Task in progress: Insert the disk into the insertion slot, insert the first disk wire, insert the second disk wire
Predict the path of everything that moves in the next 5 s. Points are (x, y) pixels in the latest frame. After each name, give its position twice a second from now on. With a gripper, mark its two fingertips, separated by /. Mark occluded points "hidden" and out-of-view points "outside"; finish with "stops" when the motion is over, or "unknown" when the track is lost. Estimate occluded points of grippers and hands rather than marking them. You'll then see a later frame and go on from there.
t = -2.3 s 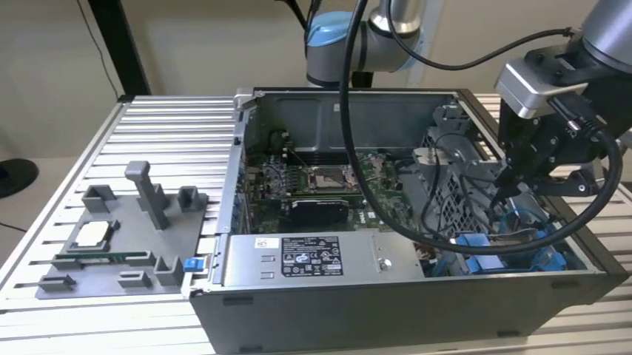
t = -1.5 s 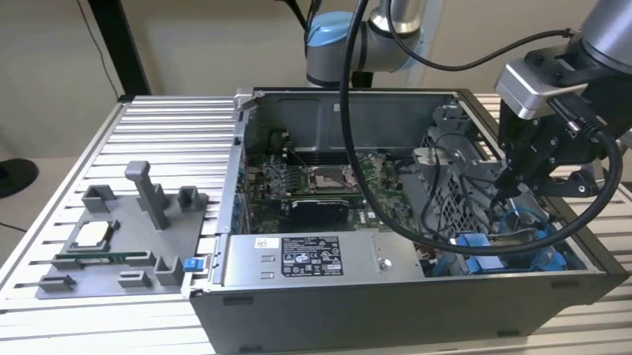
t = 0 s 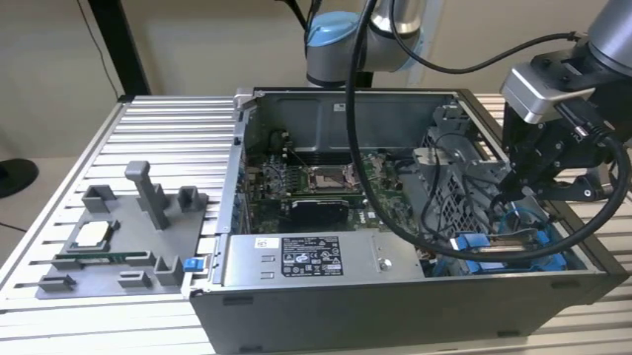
black disk power cable: (482, 197) (484, 198) (486, 199) (489, 199) (491, 200) (492, 200) stops
gripper: (510, 193)/(510, 193) (516, 198)/(516, 198) (521, 204)/(521, 204) (522, 205)/(522, 205) (522, 206)/(522, 206) (523, 209)/(523, 209) (524, 212)/(524, 212) (525, 214)/(525, 214) (525, 215)/(525, 215) (526, 217)/(526, 217) (526, 220)/(526, 220)

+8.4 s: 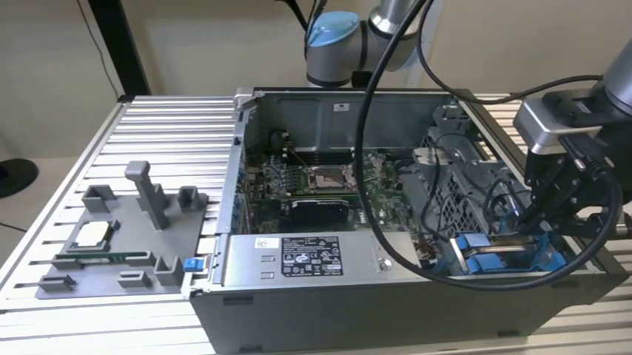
gripper: (529, 226)/(529, 226) (524, 224)/(524, 224) (521, 226)/(521, 226) (521, 227)/(521, 227) (522, 229)/(522, 229) (521, 229)/(521, 229) (520, 229)/(520, 229) (519, 231)/(519, 231) (517, 233)/(517, 233) stops

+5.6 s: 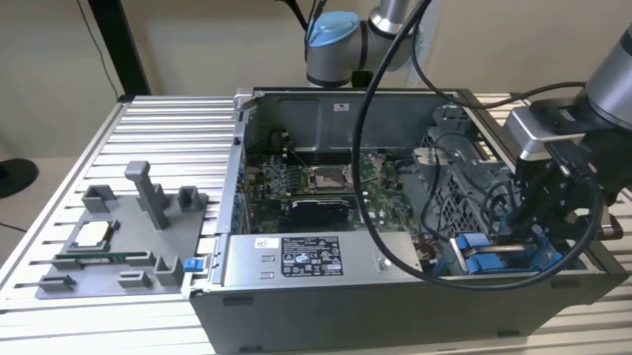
gripper: (521, 227)/(521, 227) (531, 215)/(531, 215) (534, 211)/(534, 211) (544, 210)/(544, 210) (539, 174)/(584, 236) (545, 174)/(591, 237) (549, 175)/(595, 238) (549, 175)/(595, 238) (550, 176)/(597, 240) (551, 179)/(598, 244) (551, 180)/(598, 245)

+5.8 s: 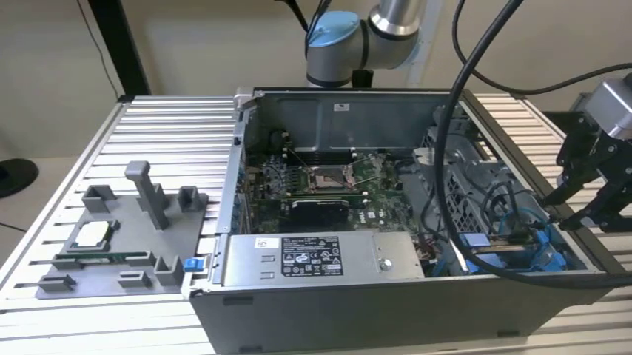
gripper: (547, 177)/(589, 243) (550, 177)/(591, 243) (553, 180)/(593, 248) (552, 180)/(590, 247) (550, 175)/(585, 242) (558, 210)/(558, 210) (559, 210)/(559, 210) (559, 209)/(559, 209) (559, 208)/(559, 208) (555, 170)/(585, 241) (558, 171)/(588, 242)

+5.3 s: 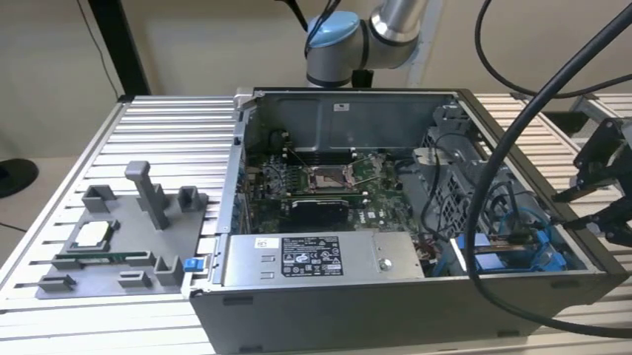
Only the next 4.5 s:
blue disk data cable: (522, 214) (522, 214) (522, 214) (522, 214) (522, 214) (521, 213) (519, 213) (517, 212) (513, 212) (509, 213)
gripper: (560, 173)/(591, 245) (557, 177)/(588, 249) (554, 181)/(584, 253) (552, 184)/(582, 255) (557, 220)/(557, 220) (557, 213)/(557, 213) (555, 207)/(555, 207) (547, 205)/(547, 205) (538, 205)/(538, 205) (529, 205)/(529, 205)

